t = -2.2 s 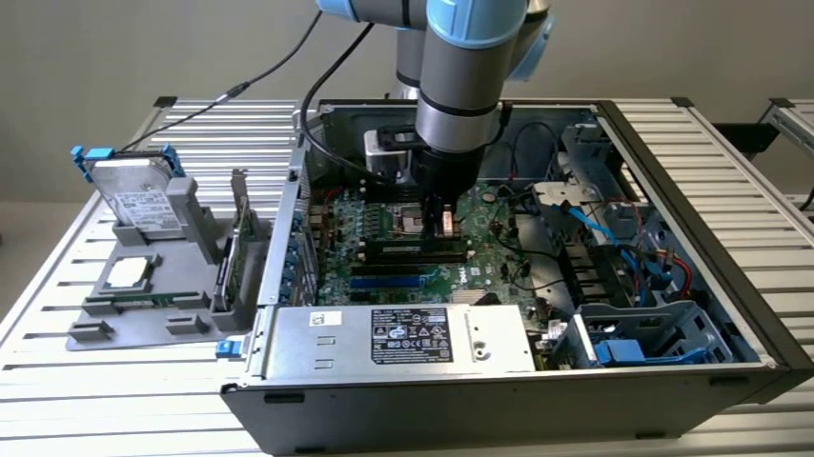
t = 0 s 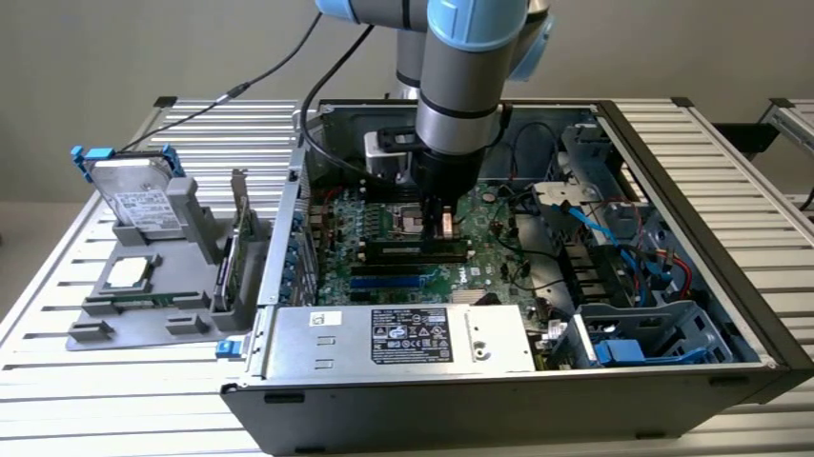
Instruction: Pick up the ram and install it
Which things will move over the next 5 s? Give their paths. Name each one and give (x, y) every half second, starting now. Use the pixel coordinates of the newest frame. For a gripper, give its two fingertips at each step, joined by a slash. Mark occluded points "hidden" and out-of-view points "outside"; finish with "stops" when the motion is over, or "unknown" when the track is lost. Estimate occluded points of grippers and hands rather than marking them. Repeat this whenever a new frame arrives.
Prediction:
gripper: (428, 247)/(429, 249) (428, 247)/(428, 249) (428, 247)/(428, 249) (428, 248)/(428, 250) (428, 248)/(428, 250) (427, 243)/(429, 254) (427, 235)/(431, 256) (427, 226)/(432, 247) (428, 220)/(432, 240) (429, 227)/(430, 235) (430, 230)/(430, 230)

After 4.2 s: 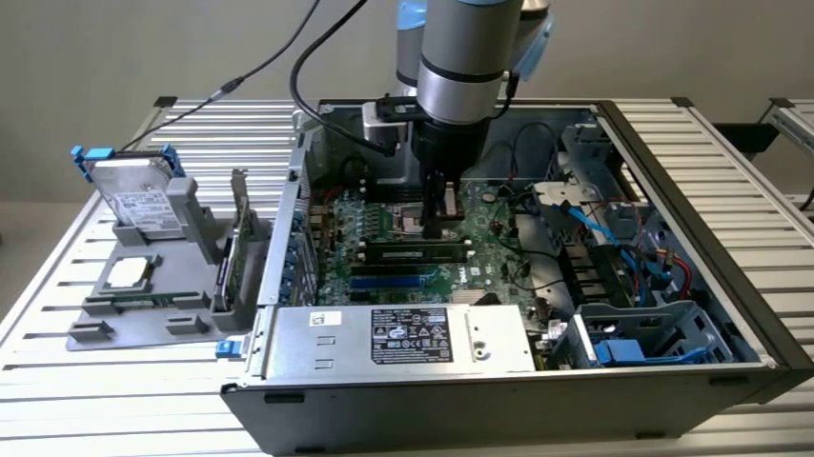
gripper: (428, 223)/(431, 238) (429, 230)/(430, 231) (430, 230)/(430, 230) (430, 230)/(430, 230) (430, 230)/(430, 230) (439, 230)/(439, 230) (440, 233)/(440, 233) (441, 238)/(441, 238) (442, 241)/(442, 241) stops

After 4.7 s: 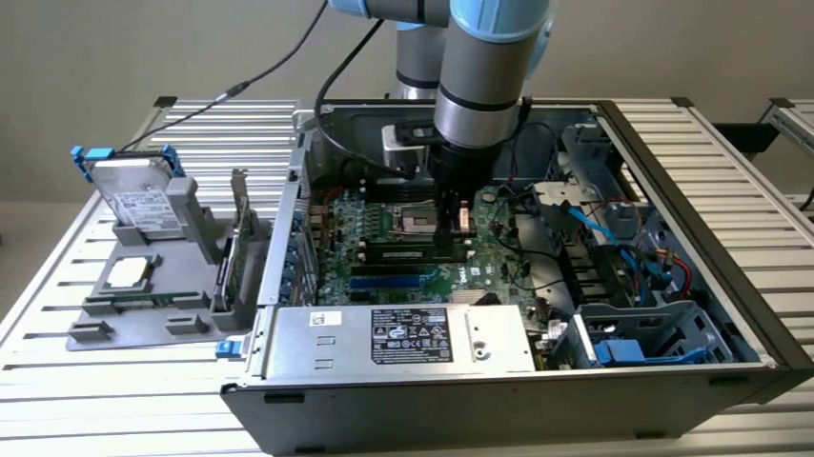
gripper: (442, 243)/(442, 243) (442, 246)/(442, 246) (442, 244)/(442, 244) (441, 242)/(441, 242) (437, 242)/(437, 242) (431, 242)/(431, 242) (426, 242)/(426, 242) (421, 241)/(421, 241) (416, 241)/(416, 241) stops

